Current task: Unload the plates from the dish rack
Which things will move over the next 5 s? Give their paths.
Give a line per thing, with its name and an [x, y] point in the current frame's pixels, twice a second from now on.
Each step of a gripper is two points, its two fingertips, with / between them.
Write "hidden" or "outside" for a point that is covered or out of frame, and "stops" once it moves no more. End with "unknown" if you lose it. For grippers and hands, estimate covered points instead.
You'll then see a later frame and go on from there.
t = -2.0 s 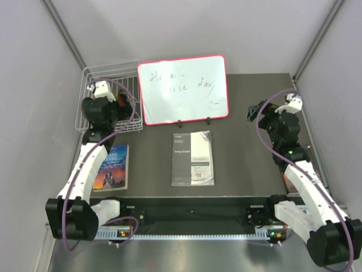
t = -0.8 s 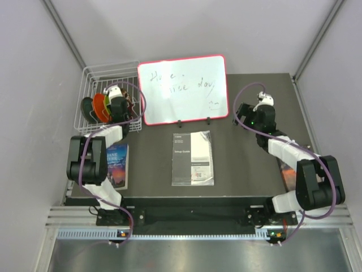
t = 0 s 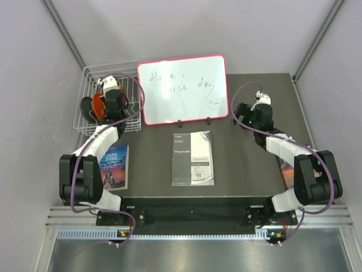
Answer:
red floral plate: [120, 99] [139, 100] [168, 108] [183, 118] [193, 122] [249, 110] [255, 109] [254, 110] [256, 111] stops
robot's left gripper: [113, 101]/[114, 101] [124, 99]/[125, 99] [160, 113]/[161, 113] [175, 124]/[175, 124] [165, 122]/[179, 120] [125, 103]/[145, 99] [105, 107]/[123, 100] [103, 110]/[120, 102] [101, 110]/[118, 102] [103, 108]/[114, 103] [105, 107]/[108, 105]
robot's right gripper: [231, 116]/[248, 120] [216, 117]/[231, 117] [190, 118]/[201, 116] [188, 113]/[191, 112] [204, 116]/[205, 116] [270, 106]/[270, 106] [265, 111]/[266, 111] [268, 109]/[270, 110] [266, 111]/[275, 118] [253, 106]/[263, 111] [247, 108]/[256, 112]

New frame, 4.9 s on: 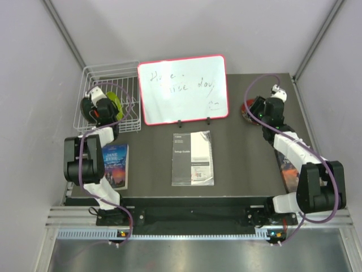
lime green plate: [113, 107] [111, 105] [109, 98] [126, 94] [165, 108] [188, 109] [212, 109] [250, 109] [259, 109] stops
robot's left gripper: [105, 108]/[109, 105] [104, 107]/[104, 107] [102, 103]/[103, 103] [109, 97]/[109, 96] [154, 110]/[154, 110] [166, 114]/[166, 114] [144, 112]/[161, 108] [113, 105]/[134, 100] [102, 109]/[121, 102] [98, 110]/[116, 102] [90, 114]/[106, 104]
robot's right gripper: [247, 109]/[256, 113] [247, 107]/[257, 111] [247, 109]/[256, 113] [233, 103]/[245, 106] [193, 111]/[200, 111] [187, 109]/[187, 109] [230, 107]/[230, 108] [268, 113]/[268, 113] [268, 108]/[270, 109] [263, 107]/[274, 116] [268, 102]/[281, 110]

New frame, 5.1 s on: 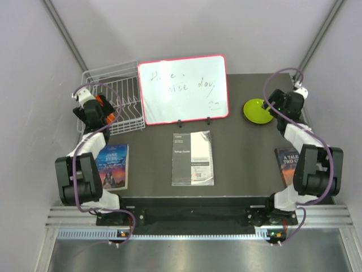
orange plate: [104, 109] [105, 108] [102, 105] [106, 98] [121, 94] [150, 100] [176, 111] [186, 111] [248, 97] [262, 99] [260, 101]
robot's left gripper: [89, 114]/[105, 104] [98, 111]/[102, 108] [97, 109]/[98, 108] [93, 99]/[94, 98] [111, 100]/[112, 99] [141, 101]/[141, 101] [168, 111]/[168, 111] [168, 115]/[177, 113] [138, 105]/[155, 102] [96, 102]/[113, 93] [93, 109]/[108, 99]
robot's right gripper: [265, 102]/[278, 110] [254, 107]/[266, 113] [252, 109]/[264, 115] [249, 105]/[263, 110] [239, 103]/[254, 107] [203, 108]/[214, 107] [187, 111]/[196, 110] [195, 110]/[195, 110] [262, 103]/[262, 103] [277, 105]/[277, 105] [269, 105]/[270, 106]

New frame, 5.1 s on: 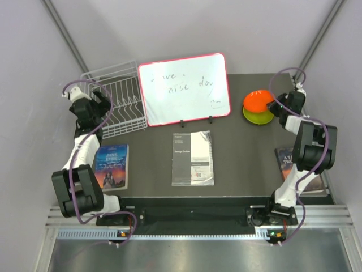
orange plate: [259, 101] [257, 107] [257, 111] stops
dark teal plate: hidden hidden hidden hidden hidden hidden hidden [93, 114] [91, 112] [90, 103] [111, 92]
robot's left gripper: [92, 110]/[107, 99] [94, 111]/[108, 100] [94, 112]/[109, 101] [84, 116]/[98, 104] [81, 120]/[93, 109] [83, 117]/[91, 110] [85, 119]/[93, 113] [88, 118]/[89, 117] [88, 117]/[90, 116] [81, 110]/[83, 109] [95, 94]/[97, 93]
robot's right gripper: [268, 105]/[270, 106] [267, 113]/[268, 113] [266, 113]/[274, 119] [261, 104]/[271, 110] [250, 109]/[261, 114] [247, 109]/[257, 114] [245, 110]/[255, 115] [244, 109]/[252, 113] [243, 110]/[252, 114] [243, 110]/[252, 114] [238, 102]/[252, 106]

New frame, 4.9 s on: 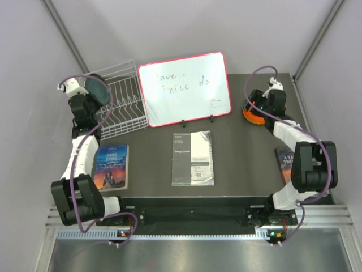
dark teal plate: [97, 90] [151, 97] [178, 106] [191, 115] [193, 115] [195, 113] [196, 112] [204, 115] [241, 108] [263, 105] [261, 108]
robot's left gripper: [91, 96]/[93, 95] [140, 101]/[141, 100] [169, 108]/[170, 108] [182, 119]/[184, 119] [184, 117]/[185, 117] [185, 114]/[186, 114] [186, 113]/[189, 112] [182, 109]/[191, 109] [163, 102]/[177, 102] [143, 101]/[161, 99] [140, 103]/[158, 101]
robot's right gripper: [242, 103]/[254, 107] [225, 104]/[238, 106] [202, 110]/[213, 110] [198, 109]/[202, 110] [199, 107]/[201, 107] [201, 106]/[202, 106] [203, 106]/[205, 106] [213, 109]/[214, 109] [258, 105]/[259, 105] [274, 105]/[275, 106] [272, 106]/[272, 107]

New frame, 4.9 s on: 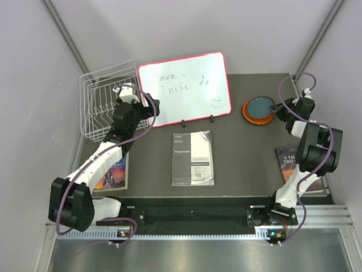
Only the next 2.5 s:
robot's left gripper: [140, 103]/[158, 101] [140, 104]/[158, 101] [137, 105]/[155, 102] [131, 108]/[149, 105] [121, 112]/[140, 109] [120, 112]/[140, 108]
robot's right gripper: [272, 107]/[273, 108] [269, 103]/[273, 107] [267, 104]/[274, 111] [247, 101]/[259, 104] [237, 111]/[253, 111] [245, 112]/[262, 113]

